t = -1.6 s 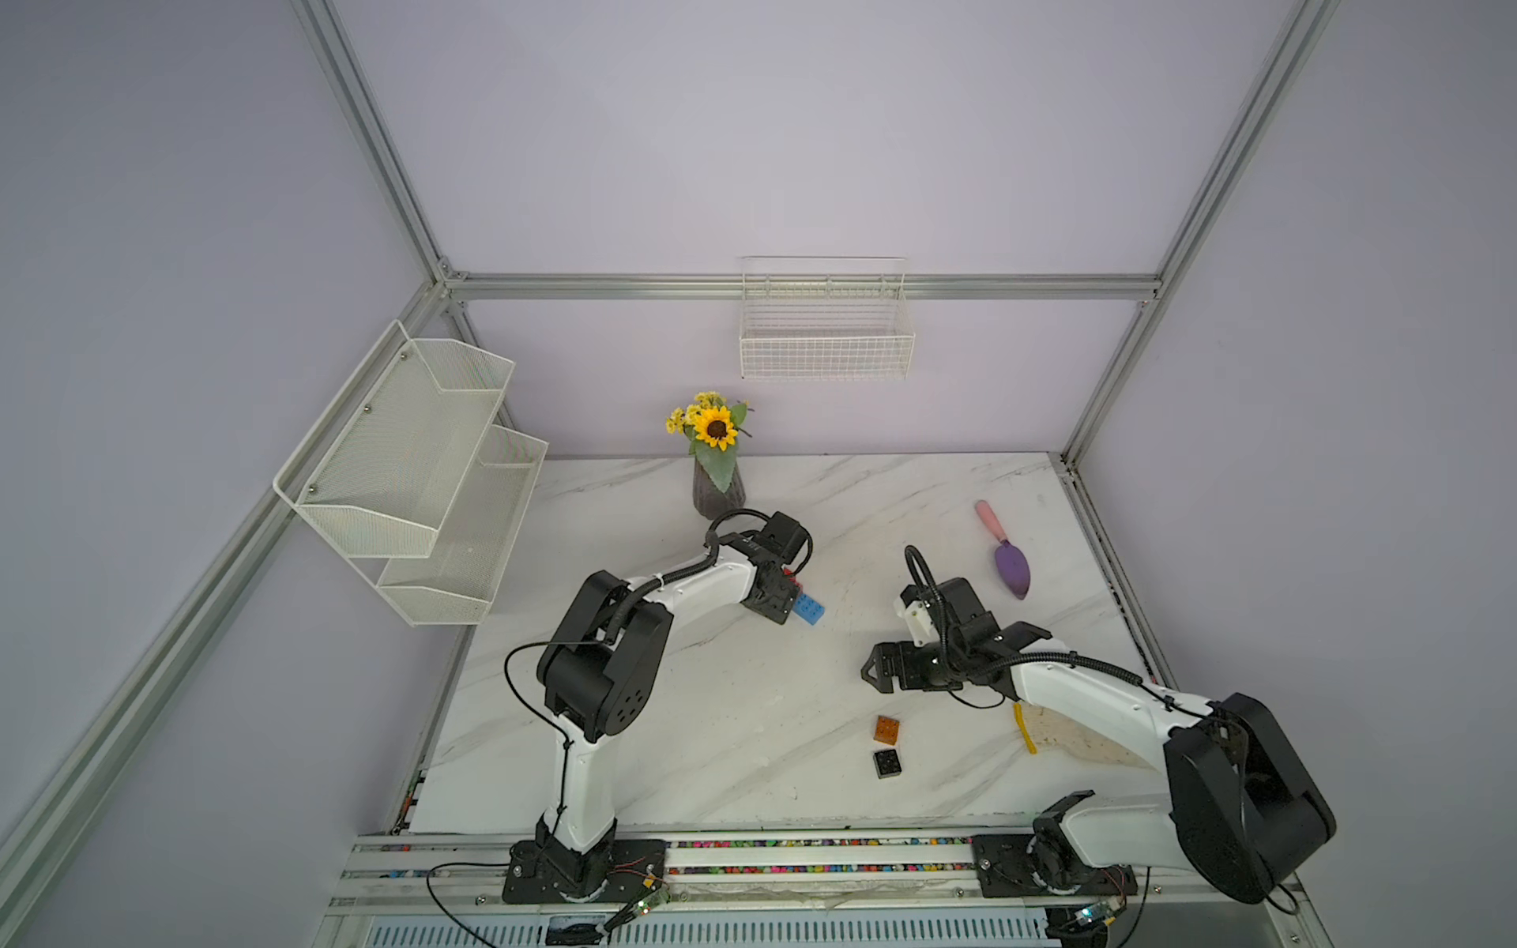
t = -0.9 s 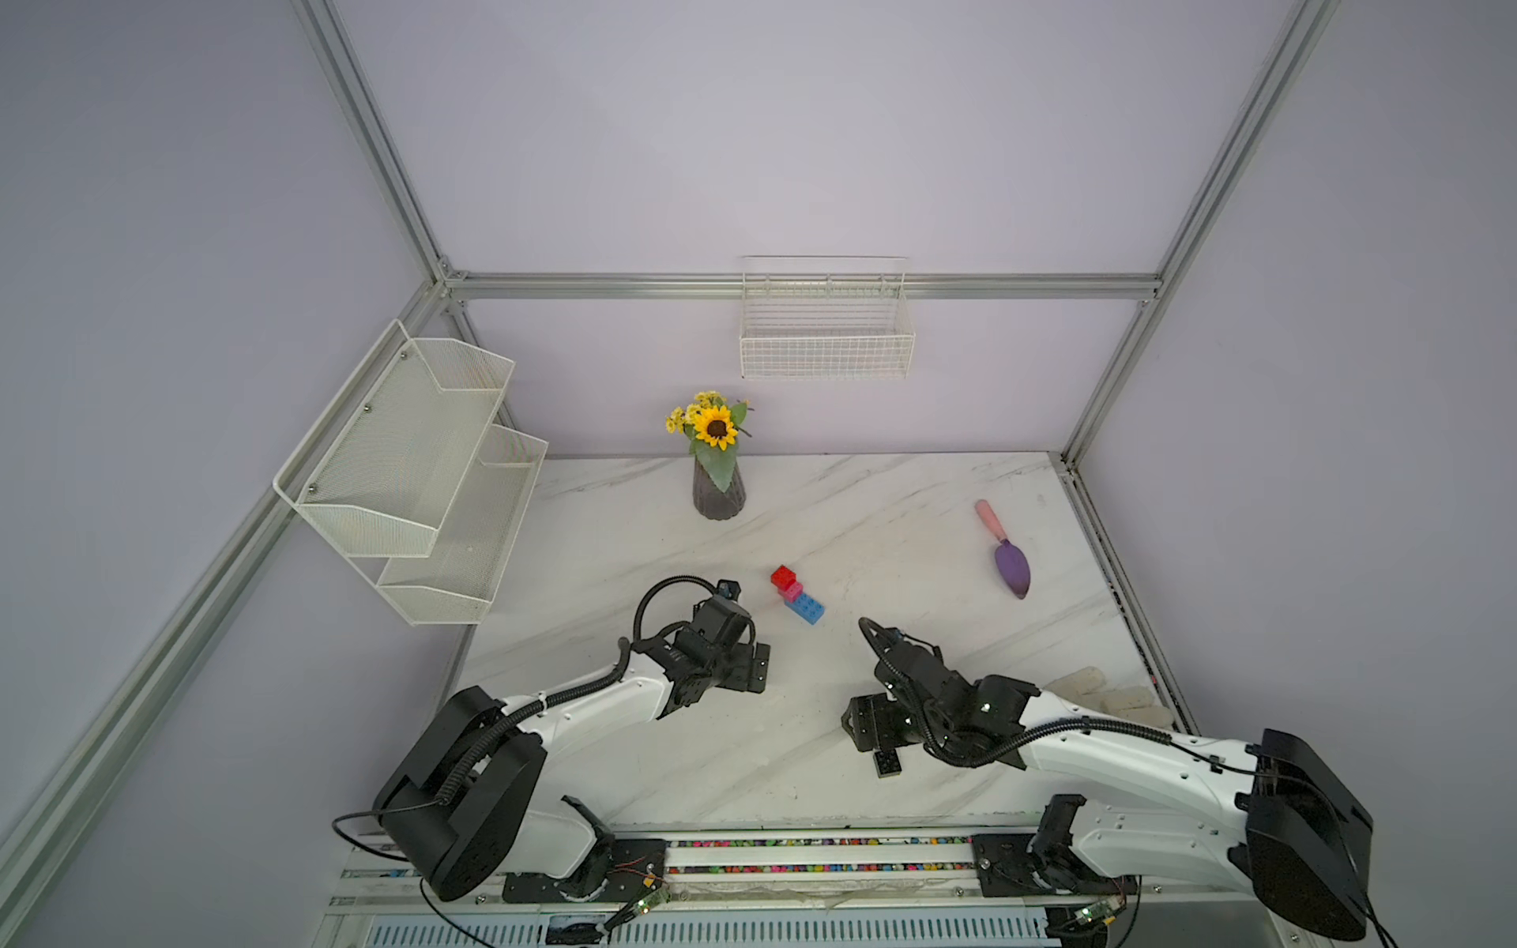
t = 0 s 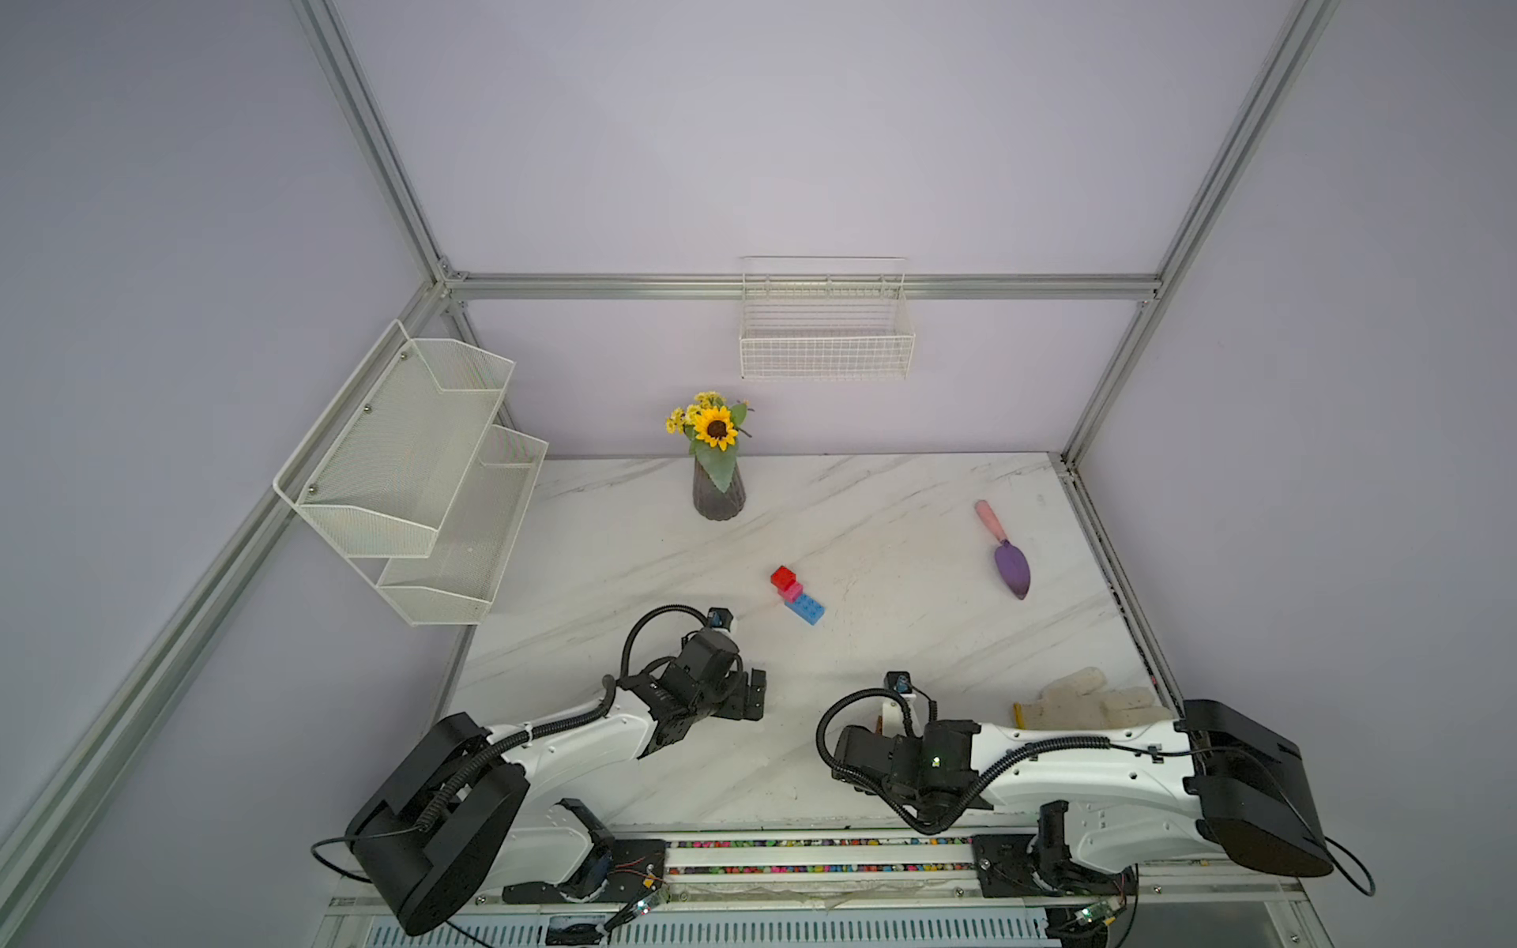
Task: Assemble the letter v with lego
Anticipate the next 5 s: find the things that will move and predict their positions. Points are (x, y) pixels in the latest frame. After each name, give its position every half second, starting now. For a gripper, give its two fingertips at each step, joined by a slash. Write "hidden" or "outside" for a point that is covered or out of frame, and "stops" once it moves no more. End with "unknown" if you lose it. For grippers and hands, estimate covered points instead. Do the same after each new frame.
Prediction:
orange lego brick: (887, 730) (887, 730) (887, 730) (887, 730) (887, 730) hidden (884, 732) hidden hidden (836, 682) (834, 679)
left gripper: (761, 718)/(766, 673) (763, 719)/(767, 674) (765, 720)/(769, 675) (766, 720)/(770, 675) (766, 720)/(771, 675) (769, 720)/(776, 675) (773, 721)/(780, 676) (776, 723)/(783, 678) (778, 724)/(787, 681) (780, 731)/(791, 688) (782, 745)/(798, 702)
right gripper: (858, 789)/(853, 756) (855, 796)/(851, 761) (853, 802)/(848, 765) (853, 805)/(849, 768) (863, 798)/(860, 763) (884, 771)/(876, 741) (892, 757)/(881, 729) (882, 757)/(872, 728) (860, 724)/(849, 695) (847, 700)/(834, 672) (849, 696)/(832, 667)

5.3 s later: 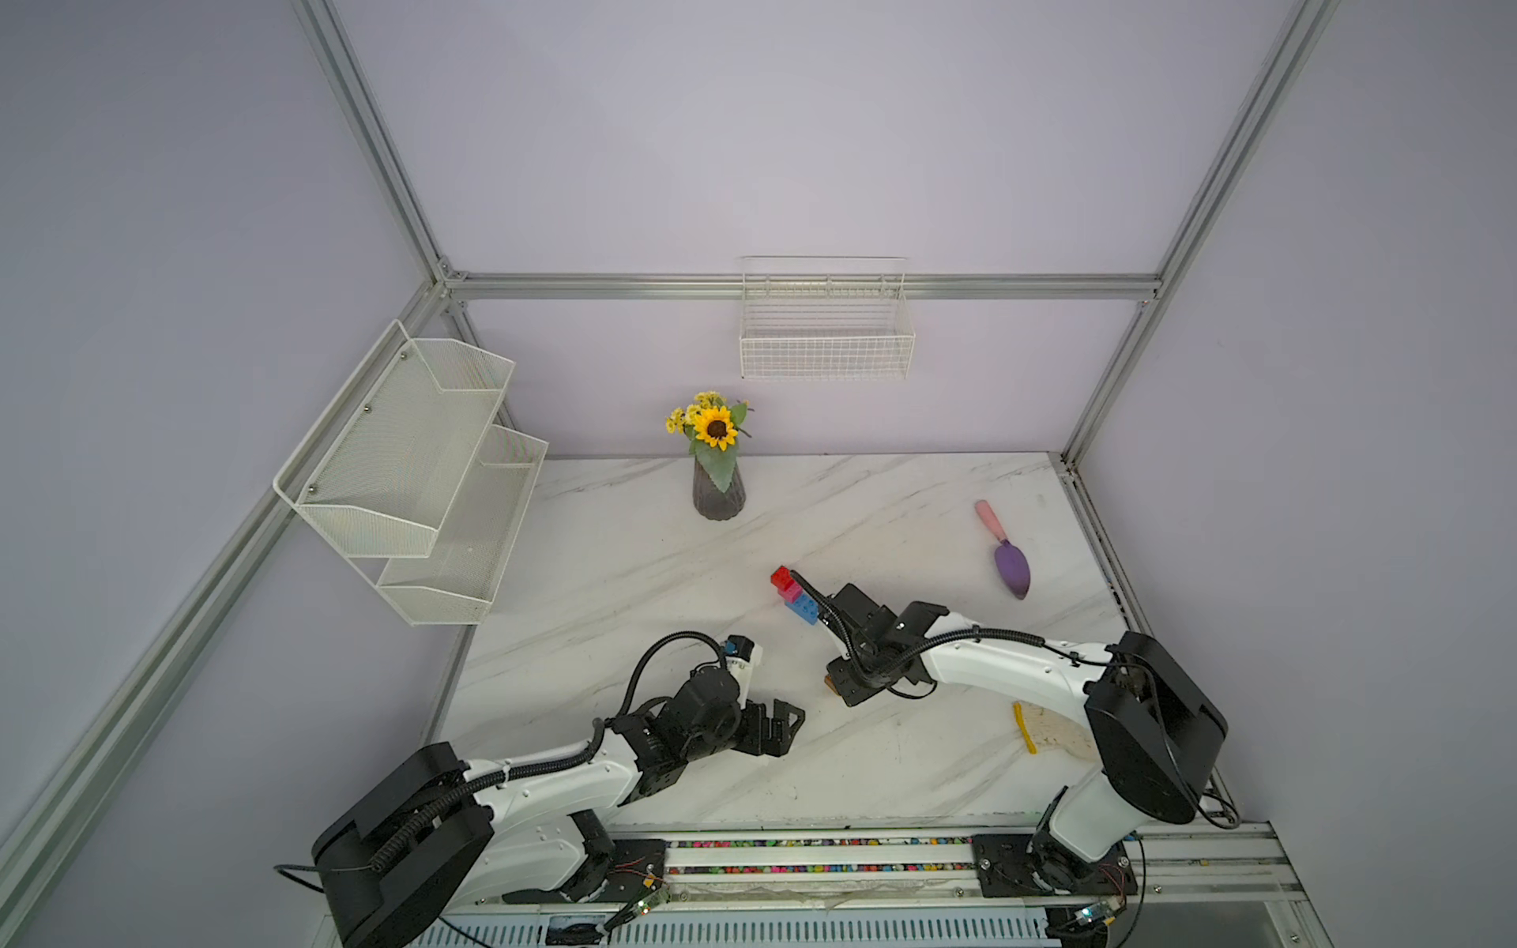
orange lego brick: (834, 678) (832, 678) (830, 678) hidden hidden hidden hidden hidden (787, 658) (785, 656) hidden
left gripper: (785, 754)/(804, 711) (788, 756)/(807, 713) (791, 758)/(810, 715) (790, 759)/(808, 717) (787, 761)/(804, 718) (782, 754)/(798, 709) (778, 748)/(793, 700) (773, 744)/(785, 694) (758, 742)/(767, 689) (742, 736)/(748, 684) (731, 727)/(733, 676)
right gripper: (849, 699)/(830, 668) (848, 697)/(828, 667) (847, 695)/(826, 666) (844, 694)/(823, 665) (839, 694)/(820, 664) (837, 693)/(818, 663) (835, 693)/(816, 662) (825, 687)/(806, 659) (799, 675)/(782, 645) (795, 676)/(775, 646) (789, 678)/(767, 647)

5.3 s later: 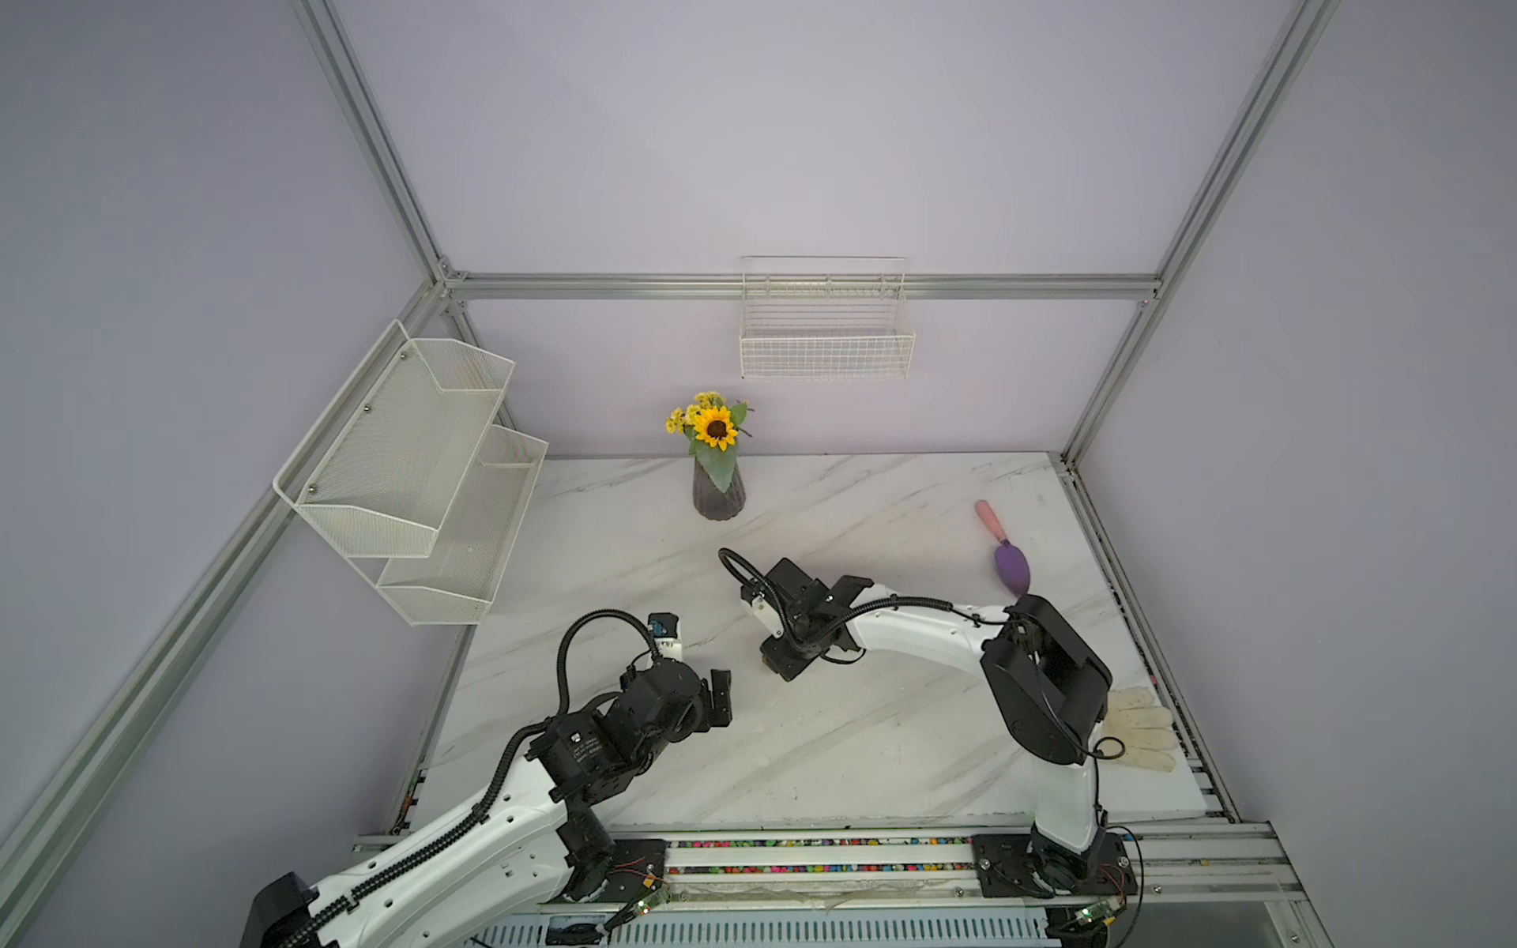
right gripper: (785, 678)/(763, 647) (780, 675)/(761, 645) (773, 678)/(756, 645) (773, 679)/(755, 648) (771, 679)/(752, 648) (768, 678)/(753, 645) (768, 678)/(754, 645) (769, 684)/(754, 651) (770, 691)/(754, 660) (783, 704)/(766, 672) (799, 719)/(780, 686)

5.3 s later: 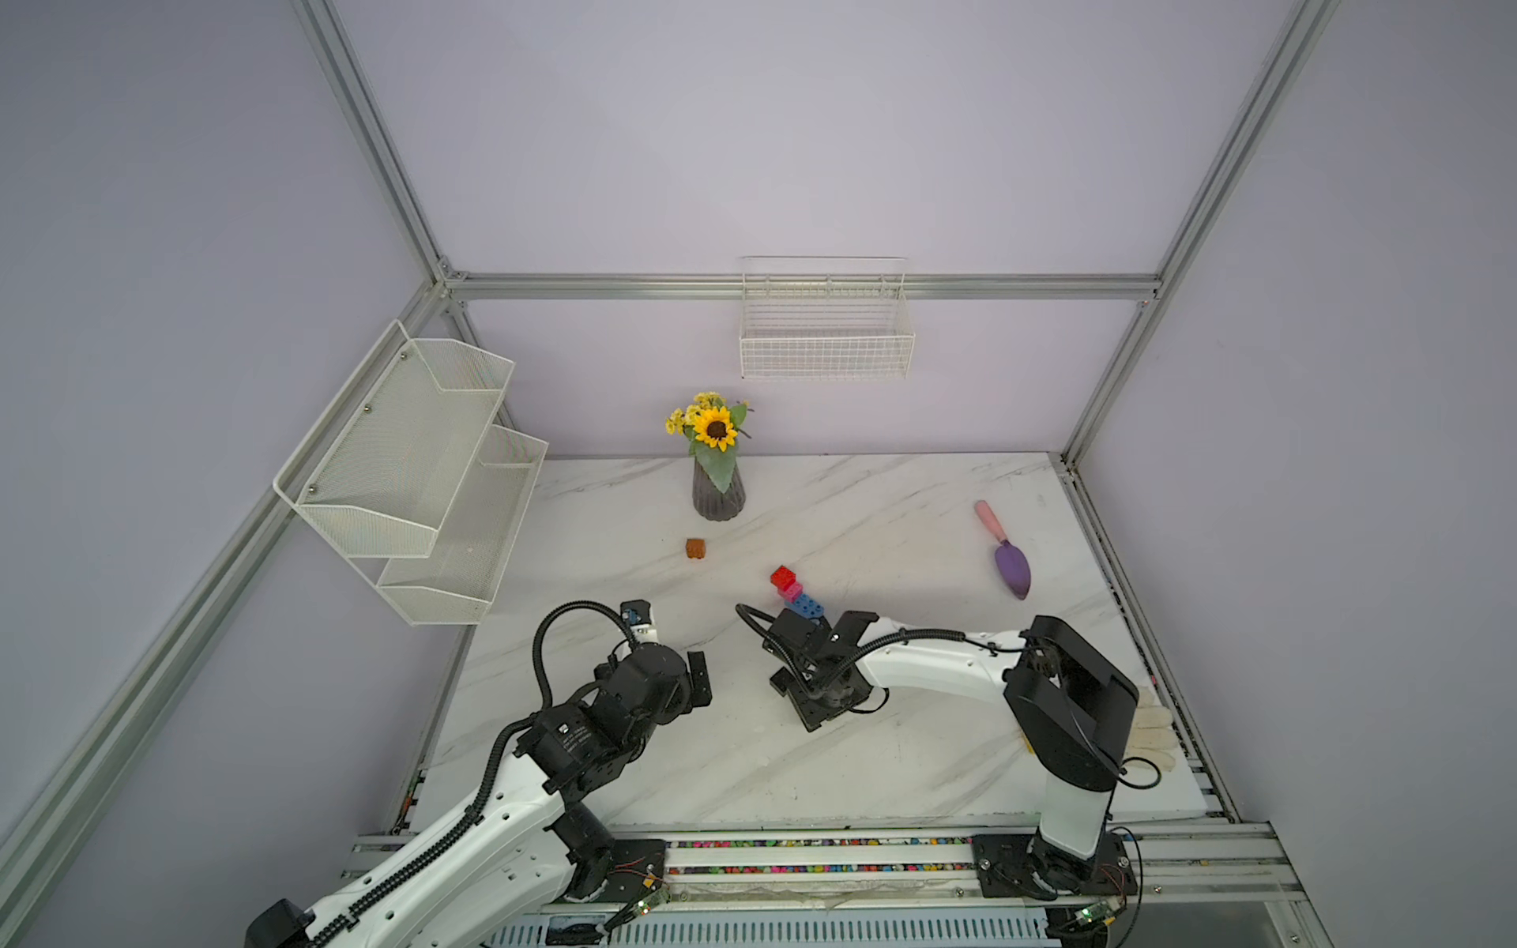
orange lego brick: (694, 547) hidden hidden hidden hidden hidden hidden hidden hidden hidden (711, 654)
left gripper: (709, 702)/(704, 654) (716, 628)/(711, 583) (732, 599)/(730, 559) (729, 579)/(729, 545) (724, 572)/(724, 538) (721, 569)/(721, 538) (719, 568)/(719, 538) (718, 566)/(718, 538) (718, 569)/(718, 540) (716, 590)/(716, 564) (697, 657)/(725, 652)
right gripper: (808, 728)/(789, 694) (800, 702)/(784, 665) (798, 695)/(781, 657) (801, 697)/(784, 659) (805, 701)/(787, 661) (804, 702)/(787, 661) (799, 704)/(783, 664) (794, 706)/(777, 668) (796, 709)/(780, 671) (813, 692)/(799, 649) (825, 673)/(811, 630)

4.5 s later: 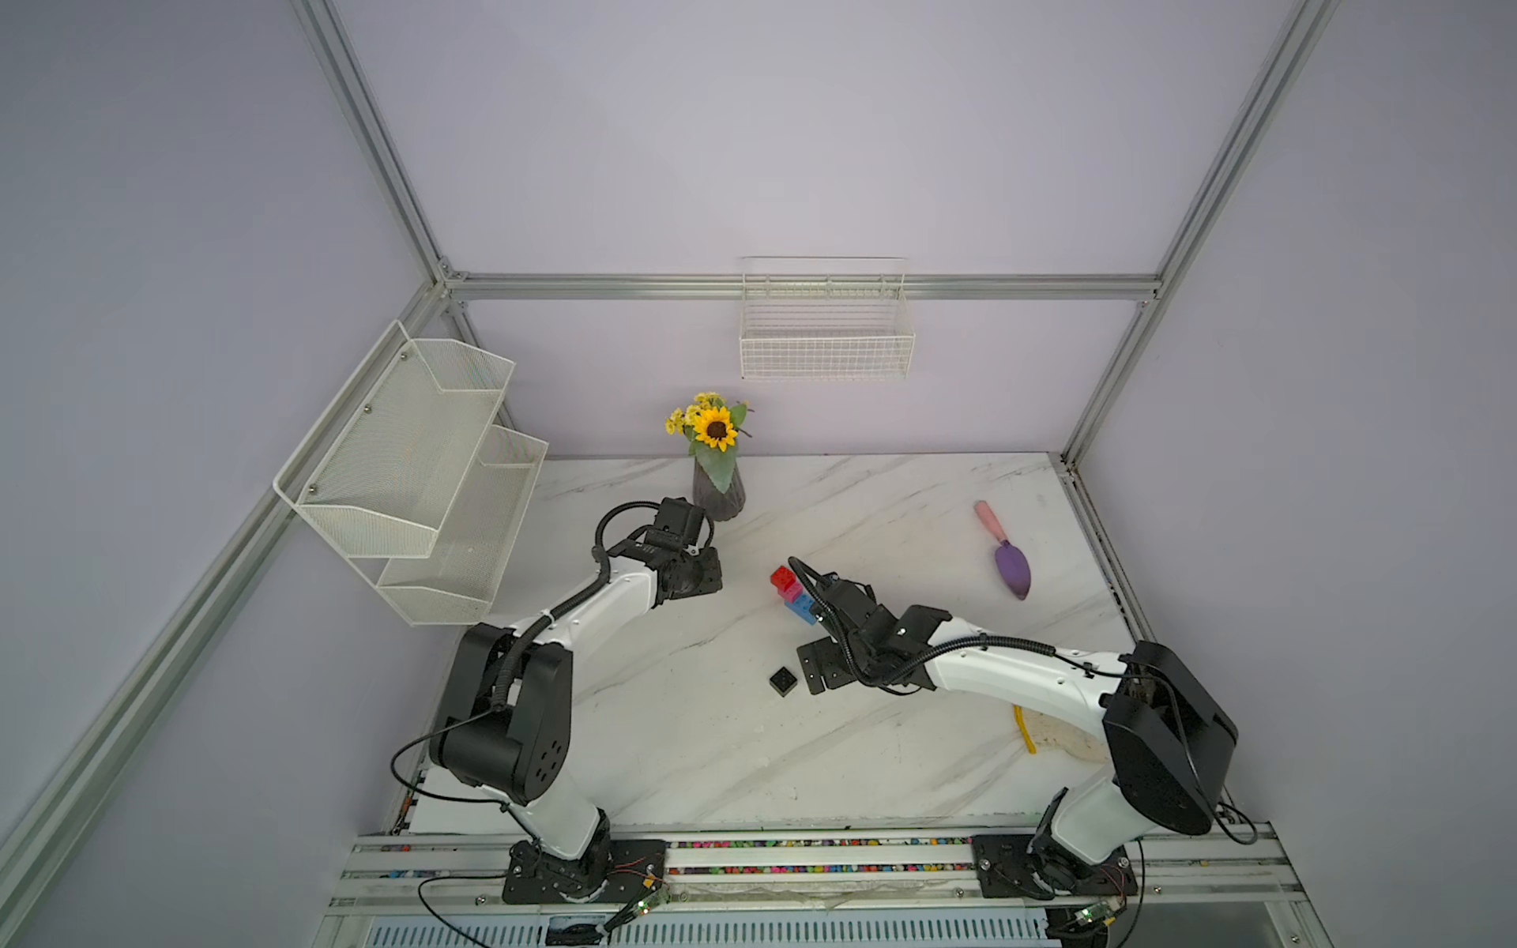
orange lego brick: hidden (711, 654) (737, 687) (742, 686) (747, 686) (751, 685) hidden hidden hidden hidden hidden
left gripper: (716, 590)/(716, 564) (697, 656)/(725, 652) (721, 685)/(754, 683) (729, 675)/(750, 659) (737, 665)/(747, 635) (737, 658)/(735, 617) (700, 665)/(691, 620) stops
right gripper: (813, 692)/(799, 649) (825, 673)/(811, 630) (827, 678)/(811, 638) (806, 695)/(790, 654) (785, 712)/(770, 671) (761, 724)/(748, 684) (725, 715)/(717, 681) (721, 709)/(702, 671) (722, 707)/(693, 671) (721, 706)/(690, 671) (750, 703)/(724, 668)

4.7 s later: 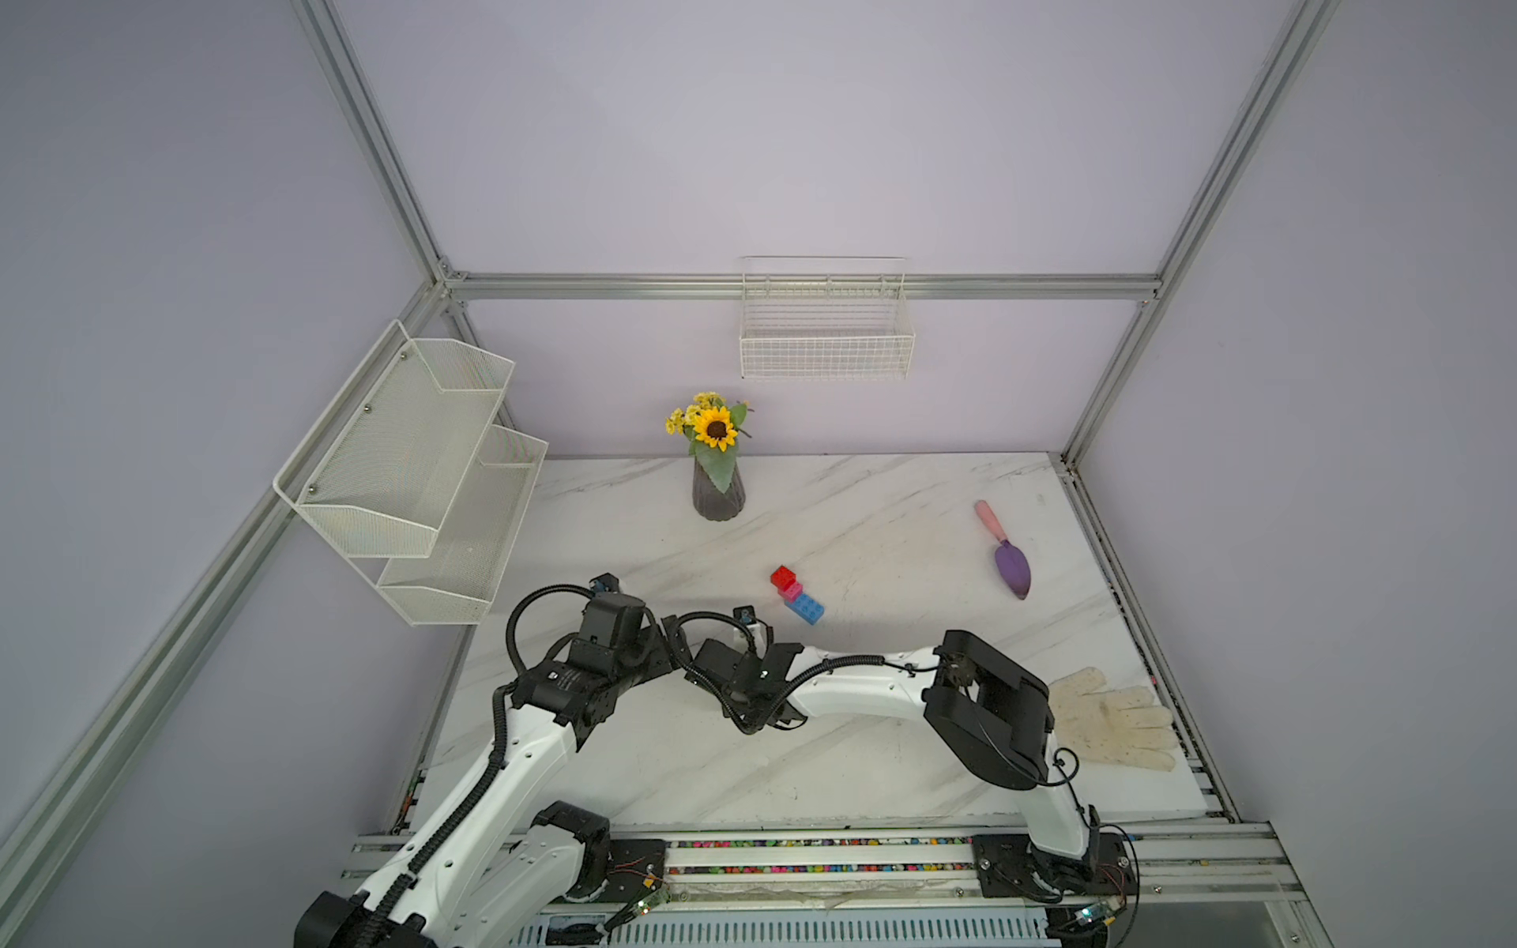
left gripper: (683, 664)/(673, 619) (697, 661)/(686, 617) (714, 657)/(703, 616) (717, 671)/(707, 630) (720, 678)/(711, 638) (718, 687)/(709, 647) (716, 691)/(707, 649) stops
right gripper: (721, 706)/(690, 671) (769, 700)/(746, 666) (801, 707)/(778, 676) stops

